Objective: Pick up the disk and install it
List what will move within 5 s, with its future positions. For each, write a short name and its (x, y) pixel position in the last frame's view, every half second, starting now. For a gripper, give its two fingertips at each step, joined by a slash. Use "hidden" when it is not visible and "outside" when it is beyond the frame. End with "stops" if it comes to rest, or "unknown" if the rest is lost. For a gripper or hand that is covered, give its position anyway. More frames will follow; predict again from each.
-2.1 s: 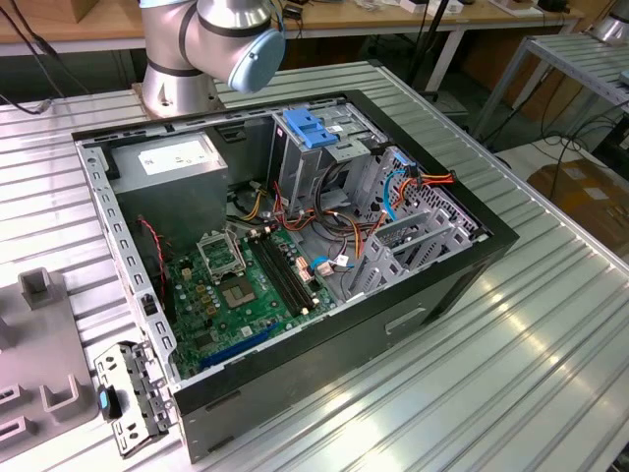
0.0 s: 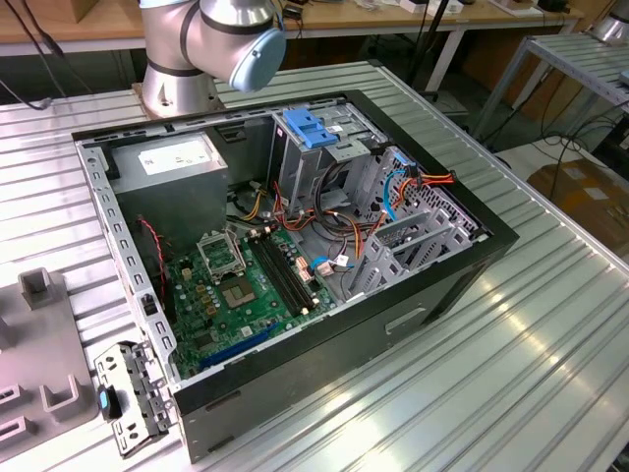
hard drive in blue caddy: hidden hidden hidden hidden (0, 116) (0, 114) (0, 112) (0, 108) (7, 106) (22, 104) (43, 102)

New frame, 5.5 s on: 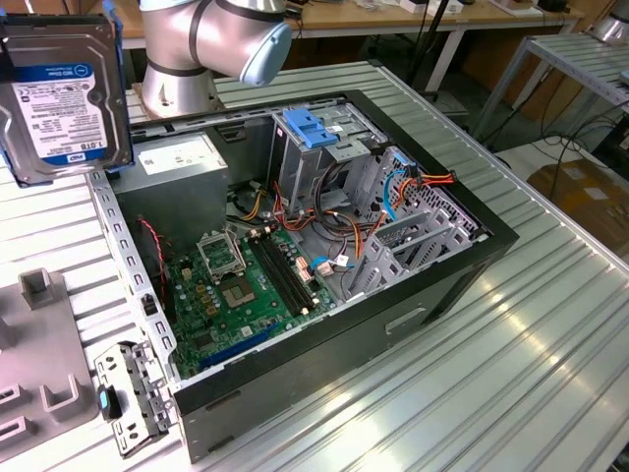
hard drive in blue caddy: (63, 100) (85, 98) (110, 95) (123, 93) (130, 92) (133, 92) (136, 93) (141, 93) (150, 92) (154, 94) (156, 97)
gripper: (0, 64)/(5, 82) (28, 61)/(34, 78) (57, 59)/(64, 75) (77, 57)/(85, 73) (85, 56)/(93, 72) (88, 56)/(96, 72) (89, 58)/(97, 73) (96, 57)/(104, 73) (108, 56)/(115, 72) (113, 57)/(121, 73) (116, 63)/(124, 78)

